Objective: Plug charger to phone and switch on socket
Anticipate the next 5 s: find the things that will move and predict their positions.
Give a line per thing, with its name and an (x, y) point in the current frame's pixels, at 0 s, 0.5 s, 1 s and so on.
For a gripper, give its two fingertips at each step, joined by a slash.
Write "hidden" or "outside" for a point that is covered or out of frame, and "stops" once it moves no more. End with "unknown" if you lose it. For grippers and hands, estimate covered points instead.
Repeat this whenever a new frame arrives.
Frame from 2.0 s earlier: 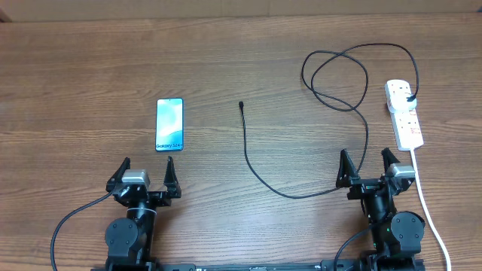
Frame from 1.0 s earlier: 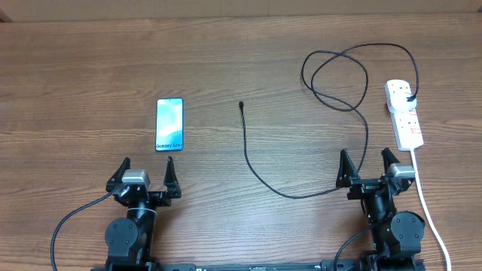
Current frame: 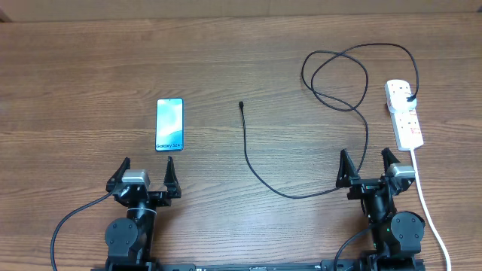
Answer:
robot's left gripper: (130, 160)/(170, 158) (130, 160)/(170, 158) (130, 160)/(170, 158) (129, 158)/(169, 157) (133, 155)/(173, 156) (125, 122)/(169, 123) (132, 71)/(175, 72) (155, 87)/(191, 85) (149, 100)/(185, 97) (152, 113)/(186, 111) (152, 120)/(186, 118)

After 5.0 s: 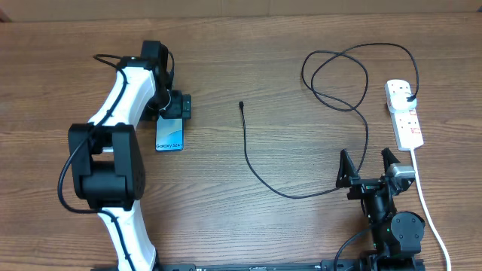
blue-screen smartphone: (169, 124) (169, 124) (169, 124) (169, 125) (170, 119) (171, 104) (185, 92) (206, 82) (217, 83) (228, 86) (228, 91)
robot's left gripper: (152, 120)/(186, 118) (154, 124)/(186, 122) (156, 125)/(187, 123) (159, 124)/(183, 123) (158, 127)/(182, 125) (156, 105)/(182, 103) (177, 87)/(200, 80) (196, 86)/(216, 72) (212, 84)/(228, 68) (220, 91)/(236, 73) (220, 98)/(235, 76)

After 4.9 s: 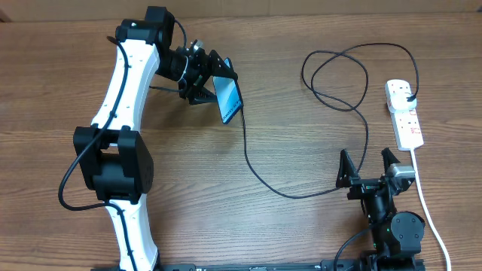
blue-screen smartphone: (227, 90) (230, 94) (236, 90) (234, 91) (233, 92) (233, 91) (233, 90) (226, 90) (219, 93) (221, 97) (229, 102)
robot's left gripper: (220, 97)/(235, 77) (223, 100)/(236, 74) (229, 97)/(240, 69) (227, 99)/(238, 71) (226, 99)/(238, 72) (226, 99)/(238, 72) (227, 99)/(237, 71) (222, 100)/(231, 72) (208, 105)/(217, 80) (208, 107)/(218, 83) (222, 112)/(234, 88)
robot's right gripper: (345, 151)/(383, 149) (345, 151)/(383, 149) (346, 151)/(385, 150) (346, 150)/(383, 150) (340, 152)/(374, 149) (340, 132)/(373, 135) (333, 108)/(368, 117) (315, 104)/(344, 112) (291, 96)/(313, 105) (255, 104)/(272, 110) (246, 106)/(259, 112)

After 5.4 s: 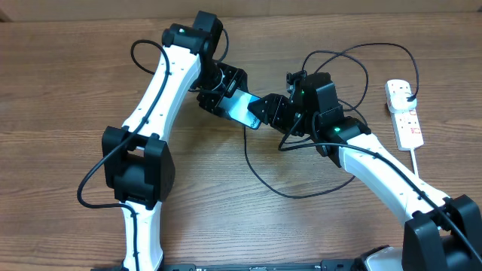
blue-screen smartphone: (238, 107) (248, 112) (251, 114) (250, 113) (250, 112) (252, 116) (270, 99) (288, 81) (306, 64) (306, 50) (305, 46)
robot's left gripper: (231, 116)/(245, 93) (240, 120)/(255, 97) (243, 121)/(258, 99) (243, 121)/(258, 99) (243, 121)/(258, 99) (241, 125)/(261, 94) (244, 110)/(273, 87) (274, 83)/(299, 66) (285, 59)/(300, 39) (286, 51)/(297, 27) (288, 39)/(295, 23)
robot's right gripper: (251, 107)/(262, 113) (254, 108)/(263, 112) (256, 110)/(262, 114) (258, 111)/(261, 113) (258, 111)/(260, 112) (260, 113)/(260, 113) (271, 108)/(271, 108) (294, 91)/(294, 91) (315, 67)/(315, 67) (317, 52)/(317, 52) (311, 52)/(311, 52)

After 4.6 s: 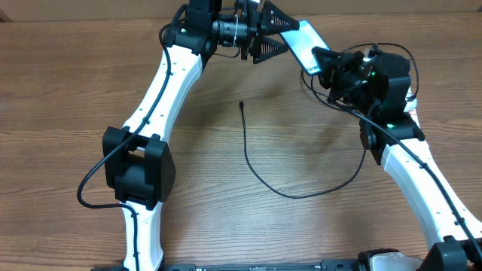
blue-screen smartphone: (307, 47) (305, 45) (300, 44) (298, 45) (296, 45) (290, 54) (262, 79) (232, 104) stops
robot's left gripper: (287, 46)/(297, 24) (289, 39)/(296, 23) (290, 39)/(298, 23) (290, 34)/(294, 27) (292, 32)/(293, 29) (289, 35)/(289, 35) (253, 67)/(253, 67) (233, 91)/(234, 91) stops
robot's right gripper: (314, 53)/(314, 53) (311, 52)/(311, 52) (307, 51)/(307, 51) (302, 52)/(302, 52) (302, 51)/(300, 57) (295, 54)/(294, 71) (287, 80)/(301, 103) (285, 116)/(312, 132) (285, 118)/(312, 131) stops

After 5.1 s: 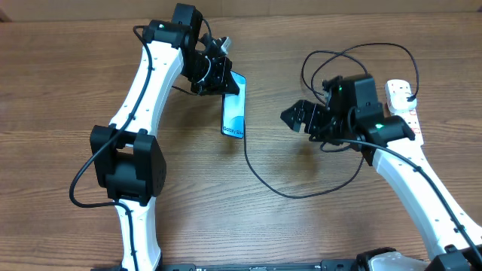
blue-screen smartphone: (233, 105) (233, 105) (215, 89) (205, 88) (199, 88) (199, 88) (199, 88) (200, 89) (202, 90) (207, 82) (219, 61)
robot's left gripper: (237, 91)/(237, 91) (237, 90)/(237, 90) (212, 75)/(212, 75) (196, 74)/(196, 74) (196, 75)/(196, 75) (196, 75)/(196, 75) (196, 76)/(196, 75) (196, 77)/(196, 76) (196, 77)/(197, 77) (205, 78)/(206, 78) (224, 50)/(224, 50)
robot's right gripper: (284, 116)/(311, 126) (284, 97)/(311, 106) (259, 103)/(284, 108) (242, 114)/(261, 118) (241, 112)/(255, 115) (239, 112)/(251, 116) (238, 110)/(246, 113) (242, 116)/(242, 116) (252, 117)/(252, 117) (256, 100)/(256, 100) (259, 102)/(259, 102)

